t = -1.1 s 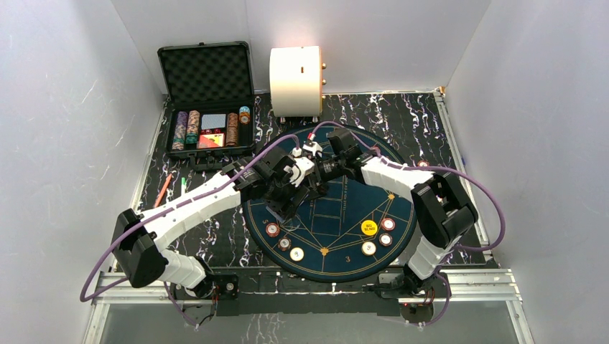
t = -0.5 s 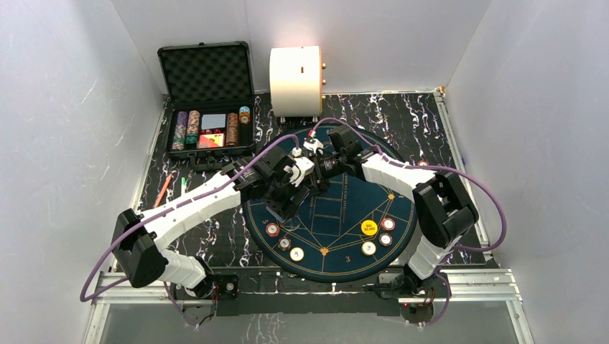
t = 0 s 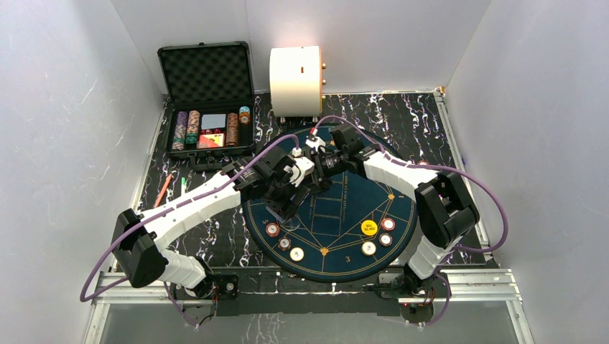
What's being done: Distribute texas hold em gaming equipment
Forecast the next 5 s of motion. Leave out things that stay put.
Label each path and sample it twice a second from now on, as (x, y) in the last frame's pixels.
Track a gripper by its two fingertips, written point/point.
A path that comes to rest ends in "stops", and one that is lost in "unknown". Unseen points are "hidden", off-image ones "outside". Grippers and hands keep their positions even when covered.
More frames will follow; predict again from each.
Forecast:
right gripper: (301, 182)/(305, 190) (311, 176)/(316, 184) (308, 179)/(314, 187) (306, 182)/(311, 189) (306, 184)/(311, 191) (305, 187)/(310, 193) (305, 190)/(309, 196) (303, 192)/(308, 198) (301, 193)/(306, 199) stops

